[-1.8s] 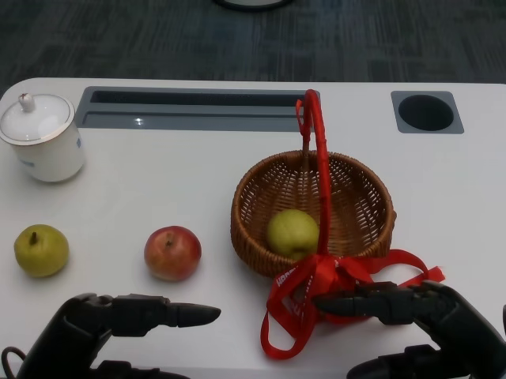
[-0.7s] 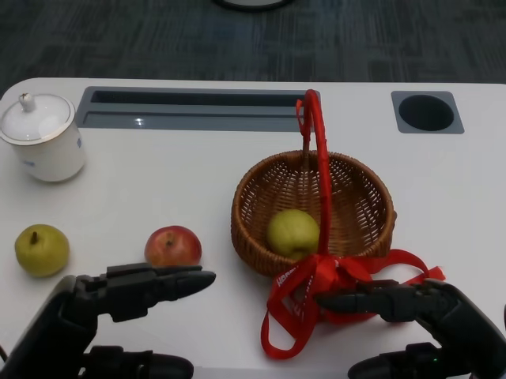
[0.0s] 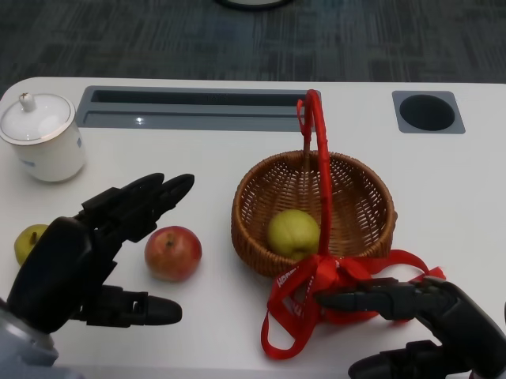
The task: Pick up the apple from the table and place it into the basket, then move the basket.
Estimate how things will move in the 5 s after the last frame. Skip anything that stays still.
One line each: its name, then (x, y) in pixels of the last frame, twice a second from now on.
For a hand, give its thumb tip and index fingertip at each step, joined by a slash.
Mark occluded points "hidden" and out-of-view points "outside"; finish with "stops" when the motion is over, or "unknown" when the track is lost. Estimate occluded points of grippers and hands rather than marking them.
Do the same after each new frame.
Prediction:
red apple: (172, 253) (172, 253) (172, 253) (172, 251) (171, 241) (163, 237) (160, 214) (191, 198) (230, 185) (260, 180) (275, 187)
left robot hand: (181, 313)/(193, 178) (193, 286)/(207, 168) (186, 286)/(198, 186) (188, 295)/(199, 201) (189, 279)/(202, 197) (181, 272)/(197, 199) (181, 251)/(198, 174) (211, 238)/(233, 159) (246, 229)/(276, 148) (268, 225)/(303, 136) (267, 231)/(304, 124)
right robot hand: (349, 371)/(315, 298) (350, 373)/(314, 300) (353, 377)/(317, 303) (354, 377)/(319, 303) (356, 377)/(322, 307) (356, 377)/(323, 308) (358, 377)/(323, 308) (359, 377)/(323, 310) (360, 377)/(322, 313) stops

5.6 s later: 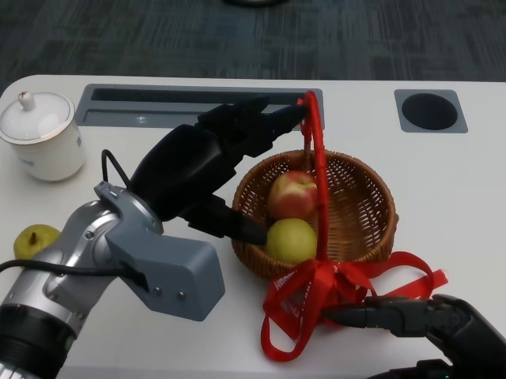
red apple: (293, 196) (293, 196) (293, 196) (293, 196) (293, 196) (293, 196) (293, 196) (301, 195) (311, 195) (317, 204) (320, 193)
wicker basket with red ribbon: (313, 212) (313, 212) (313, 212) (313, 212) (313, 212) (313, 212) (314, 212) (317, 212) (320, 213) (306, 212) (307, 196)
green pear: (290, 242) (290, 242) (290, 242) (290, 242) (290, 242) (290, 242) (290, 242) (299, 243) (309, 243) (287, 242) (279, 221)
left robot hand: (266, 238)/(306, 110) (242, 260)/(282, 125) (223, 285)/(259, 150) (210, 312)/(240, 191) (205, 321)/(232, 205) (201, 327)/(227, 211) (201, 326)/(226, 210) (205, 331)/(228, 215) (210, 337)/(230, 221) (210, 336)/(228, 223) (204, 328)/(219, 215)
right robot hand: (361, 377)/(323, 314) (368, 377)/(331, 309) (383, 371)/(347, 299) (413, 352)/(374, 279) (425, 295)/(381, 228) (416, 262)/(360, 206) (398, 255)/(337, 214) (400, 263)/(340, 232) (407, 275)/(348, 253) (384, 267)/(330, 254) (380, 252)/(325, 238)

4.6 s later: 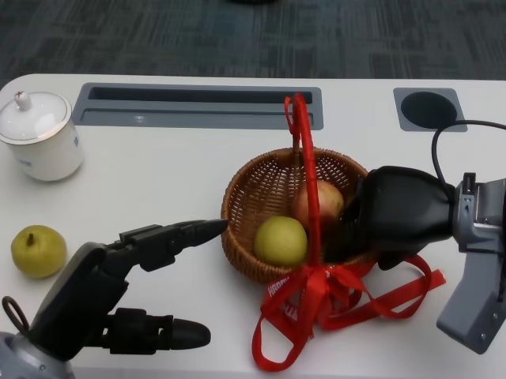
red apple: (318, 205) (320, 189) (351, 166) (403, 145) (428, 138) hidden hidden (441, 131) stops
wicker basket with red ribbon: (303, 212) (308, 193) (334, 166) (386, 139) (418, 128) (435, 123) (429, 124) stops
green pear: (281, 242) (278, 216) (305, 181) (357, 145) (389, 130) (409, 123) (402, 125) (398, 131) stops
left robot hand: (210, 336)/(227, 223) (203, 326)/(217, 213) (196, 330)/(207, 217) (177, 362)/(186, 249) (147, 377)/(160, 279) (130, 377)/(144, 289) (140, 377)/(152, 287) (161, 377)/(170, 271) (163, 363)/(176, 253) (168, 342)/(183, 233) (172, 334)/(188, 225)
right robot hand: (379, 265)/(326, 254) (380, 249)/(325, 234) (394, 230)/(343, 201) (423, 203)/(380, 170) (445, 188)/(408, 156) (461, 179)/(424, 148) (457, 183)/(409, 142) (455, 183)/(402, 105) (464, 179)/(431, 89) (446, 197)/(432, 106) (413, 247)/(396, 149)

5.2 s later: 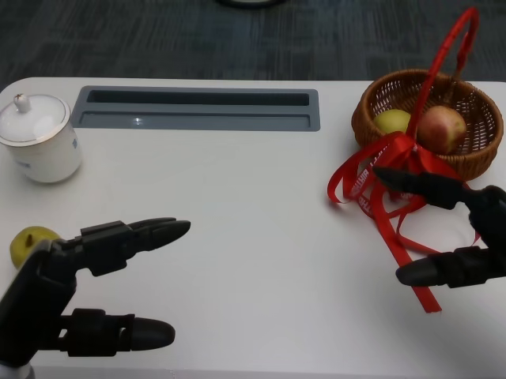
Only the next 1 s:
left robot hand: (174, 334)/(190, 225) (176, 332)/(191, 222) (182, 326)/(197, 216)
right robot hand: (397, 274)/(373, 171) (343, 313)/(309, 220) (321, 321)/(286, 232)

